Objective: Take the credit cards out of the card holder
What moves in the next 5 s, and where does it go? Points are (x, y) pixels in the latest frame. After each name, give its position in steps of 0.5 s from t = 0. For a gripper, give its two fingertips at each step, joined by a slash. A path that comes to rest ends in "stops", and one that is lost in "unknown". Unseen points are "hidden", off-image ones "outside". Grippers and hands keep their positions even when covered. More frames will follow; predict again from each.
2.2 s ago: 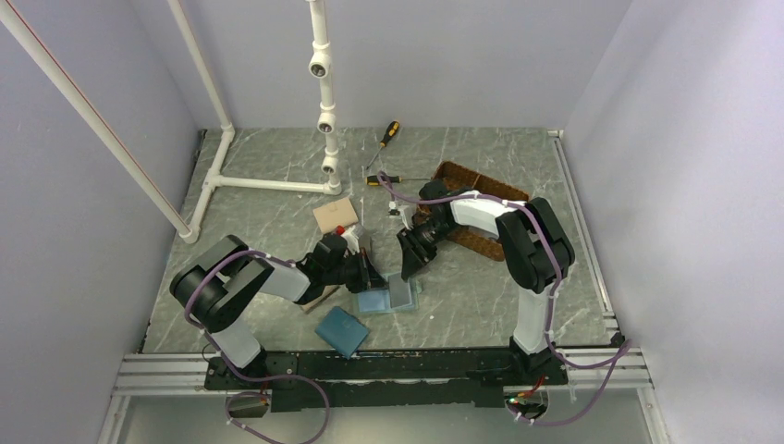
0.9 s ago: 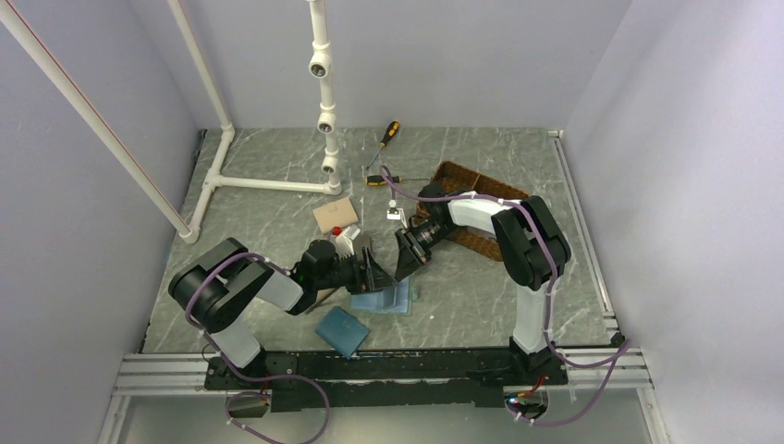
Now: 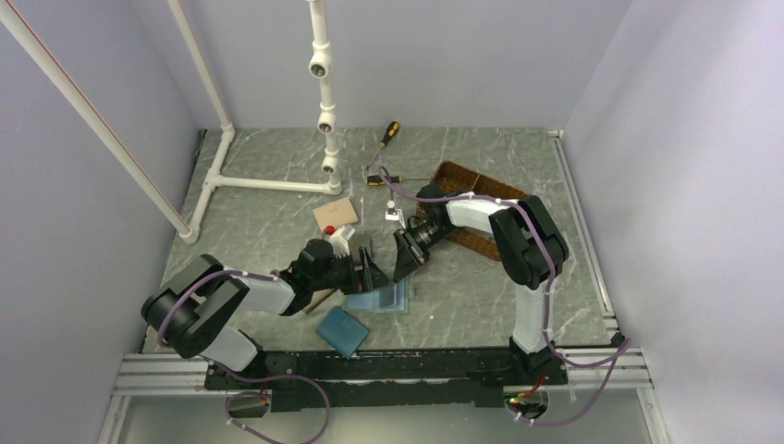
black credit card: (386, 294) (386, 294) (385, 294) (383, 294) (381, 294) (380, 294) (380, 294) (376, 293) (369, 293) stops
robot's left gripper: (373, 285)/(392, 281) (373, 285)/(392, 282) (375, 287)/(395, 285) (376, 288)/(392, 286) (379, 287)/(390, 286) (380, 287)/(389, 285) (380, 287)/(389, 285) (373, 288)/(390, 284) (367, 292)/(374, 290) (359, 292)/(367, 290) (368, 289)/(368, 289)

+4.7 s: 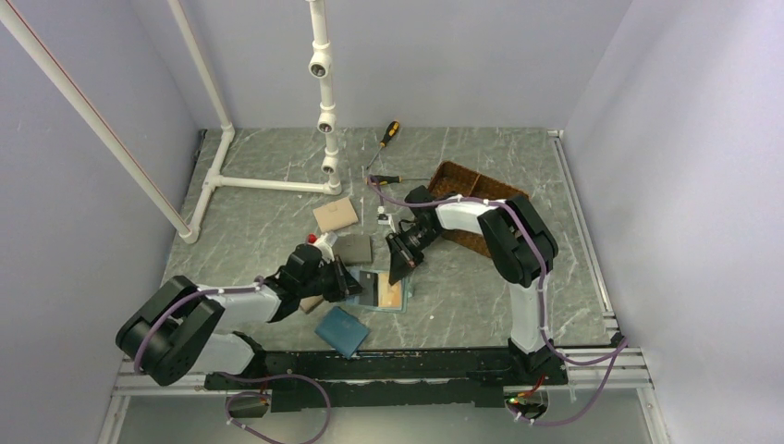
light green card holder: (376, 291) (382, 287) (379, 281) (374, 272) (376, 271) (375, 273) (367, 280) (365, 289) (373, 292) (383, 284) (389, 283)
black credit card: (369, 288) (375, 286) (376, 279) (376, 272) (376, 271) (381, 270) (390, 266) (411, 244) (441, 195) (449, 178) (446, 190)
robot's left gripper: (365, 290)/(365, 290) (372, 287)/(372, 287) (373, 280)/(373, 280) (373, 275)/(373, 275) (373, 274)/(373, 274) (370, 273)/(373, 273) (363, 276)/(363, 276) (360, 282)/(360, 282) (369, 288)/(369, 288) (382, 272)/(382, 272) (388, 274)/(388, 274)
robot's right gripper: (391, 282)/(391, 282) (401, 256)/(405, 250) (391, 272)/(393, 269) (388, 271)/(388, 270) (385, 273)/(385, 272) (384, 274)/(384, 274) (389, 276)/(389, 276) (416, 248)/(416, 248) (447, 199)/(447, 199) (453, 181)/(453, 181) (452, 195)/(452, 195)

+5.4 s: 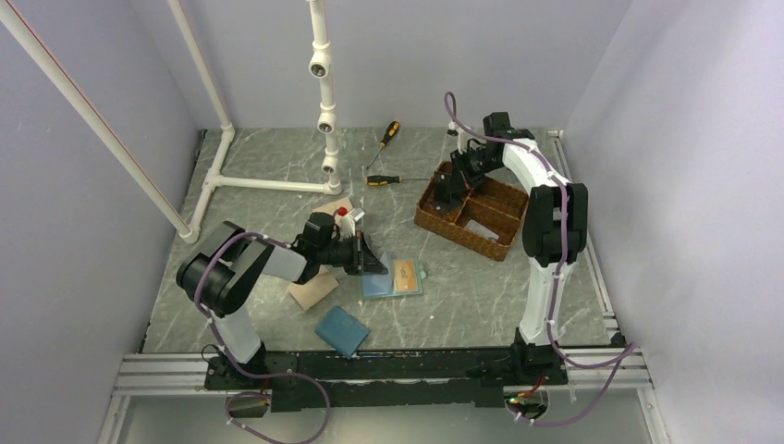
light green card holder: (392, 277) (386, 278) (380, 283) (378, 285) (376, 286) (377, 287) stops
robot's left gripper: (387, 271)/(387, 271) (385, 270)/(385, 270) (373, 278)/(373, 278) (362, 284)/(365, 284) (340, 275)/(362, 273) (357, 286)/(370, 284) (377, 281)/(384, 279) (380, 285)/(388, 282) (385, 285)/(385, 285) (387, 285)/(387, 285) (387, 286)/(393, 283)
robot's right gripper: (448, 192)/(448, 192) (453, 199)/(460, 196) (438, 227)/(441, 218) (404, 297)/(401, 288) (398, 286)/(398, 284) (398, 282)/(398, 282) (398, 283)/(398, 283) (397, 284)/(397, 284) (402, 285)/(402, 285) (412, 286)/(412, 286) (412, 289)/(412, 289)

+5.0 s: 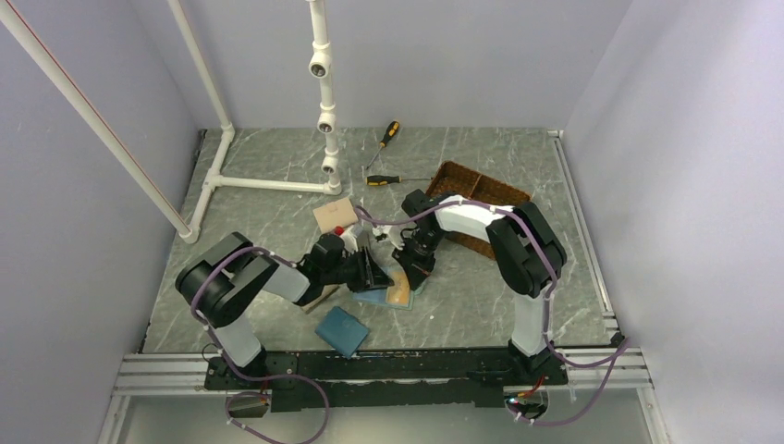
robot's left gripper: (387, 286)/(393, 283) (386, 292)/(388, 291) (384, 293)/(390, 289) (382, 282)/(384, 281) (374, 294)/(382, 289) (376, 293)/(387, 288) (380, 293)/(385, 290) (379, 292)/(379, 292) (378, 287)/(378, 287) (370, 296)/(380, 292) (378, 293)/(387, 289)

